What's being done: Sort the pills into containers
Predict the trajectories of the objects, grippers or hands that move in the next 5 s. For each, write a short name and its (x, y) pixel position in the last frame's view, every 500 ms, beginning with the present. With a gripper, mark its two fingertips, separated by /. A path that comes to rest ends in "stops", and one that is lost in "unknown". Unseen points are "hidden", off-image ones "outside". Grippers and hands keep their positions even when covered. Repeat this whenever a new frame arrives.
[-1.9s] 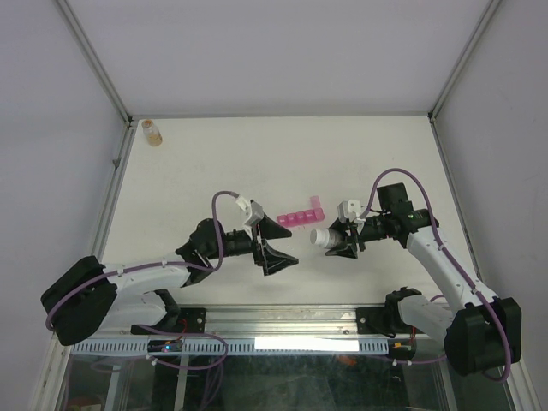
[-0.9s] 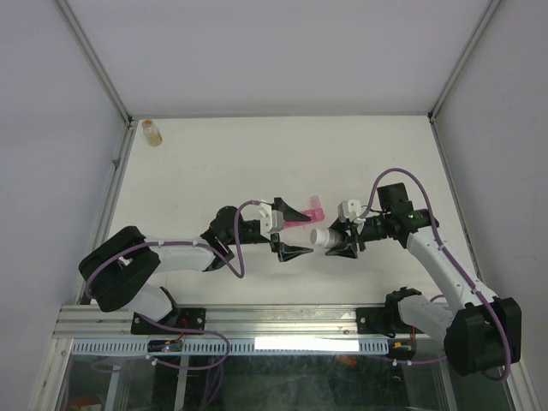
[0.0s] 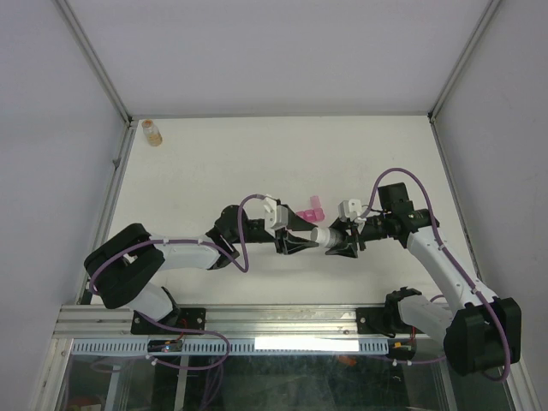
white pill bottle: (328, 238) (328, 238) (328, 238) (328, 238) (328, 238) (328, 238) (328, 238) (328, 237) (338, 176) (359, 137) (344, 166)
white bottle cap: (315, 236) (316, 236) (316, 236) (316, 236) (315, 236) (312, 237) (309, 237) (290, 230) hidden hidden (248, 234)
robot's left gripper: (318, 229)/(319, 241) (317, 235)/(319, 243) (316, 236)/(321, 234) (315, 237)/(319, 232) (314, 238)/(318, 232) (314, 239)/(317, 232) (311, 238)/(314, 231) (289, 231)/(296, 230) (243, 233)/(255, 230) (232, 234)/(257, 229) (244, 219)/(269, 221)
robot's right gripper: (325, 251)/(323, 235) (325, 253)/(323, 236) (326, 251)/(324, 234) (325, 250)/(324, 234) (325, 251)/(323, 234) (325, 251)/(323, 234) (325, 251)/(323, 234) (325, 251)/(323, 234) (327, 208)/(329, 192) (343, 155)/(347, 138) (334, 176)/(337, 160)

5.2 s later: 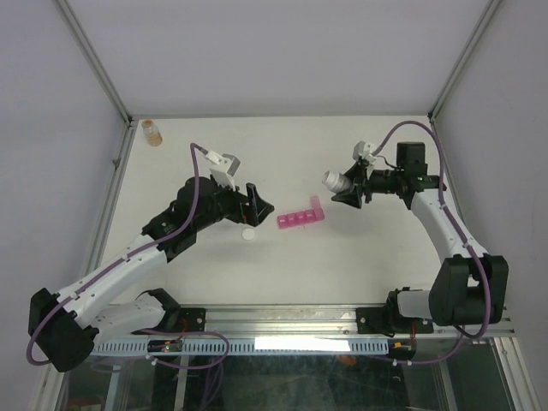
white pill bottle: (338, 182) (335, 202) (334, 213) (333, 214) (332, 211) (332, 211) stops
robot's left gripper: (248, 198)/(272, 206) (229, 205)/(256, 218) (225, 207)/(251, 219) stops
robot's right gripper: (332, 196)/(335, 182) (332, 219)/(333, 205) (333, 227)/(334, 214) (334, 228)/(335, 215) (334, 221)/(336, 208) stops

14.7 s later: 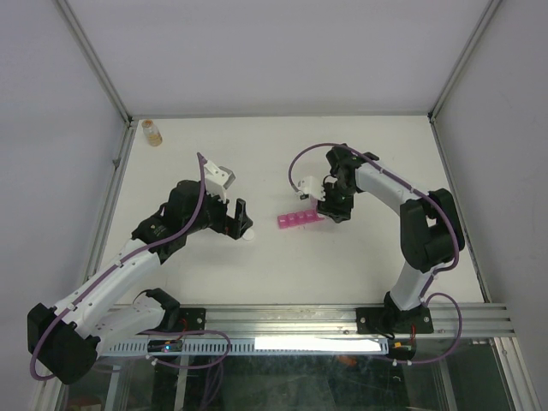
small orange pill: hidden hidden hidden hidden hidden hidden hidden (305, 226) (315, 258) stops

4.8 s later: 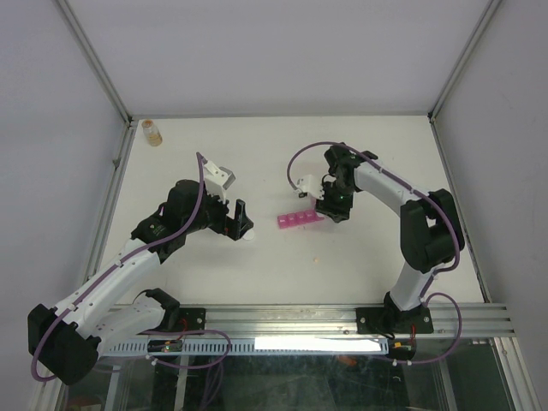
white pill bottle: (326, 205) (326, 205) (326, 205) (327, 205) (327, 204) (327, 204) (325, 203) (325, 203) (332, 201) (333, 186) (333, 182)
robot's left gripper: (228, 210)/(252, 223) (229, 210)/(252, 223) (229, 210)/(252, 223) (229, 210)/(252, 223) (229, 210)/(252, 224) (229, 210)/(252, 224) (229, 210)/(252, 224) (229, 210)/(252, 224) (230, 211)/(253, 225) (237, 206)/(259, 219) (244, 222)/(264, 223)
robot's right gripper: (336, 220)/(337, 207) (336, 221)/(337, 208) (336, 220)/(337, 207) (337, 220)/(338, 207) (336, 219)/(337, 205) (337, 219)/(339, 206) (336, 218)/(337, 205) (336, 219)/(337, 205) (337, 222)/(339, 209) (324, 199)/(330, 187) (322, 192)/(324, 178)

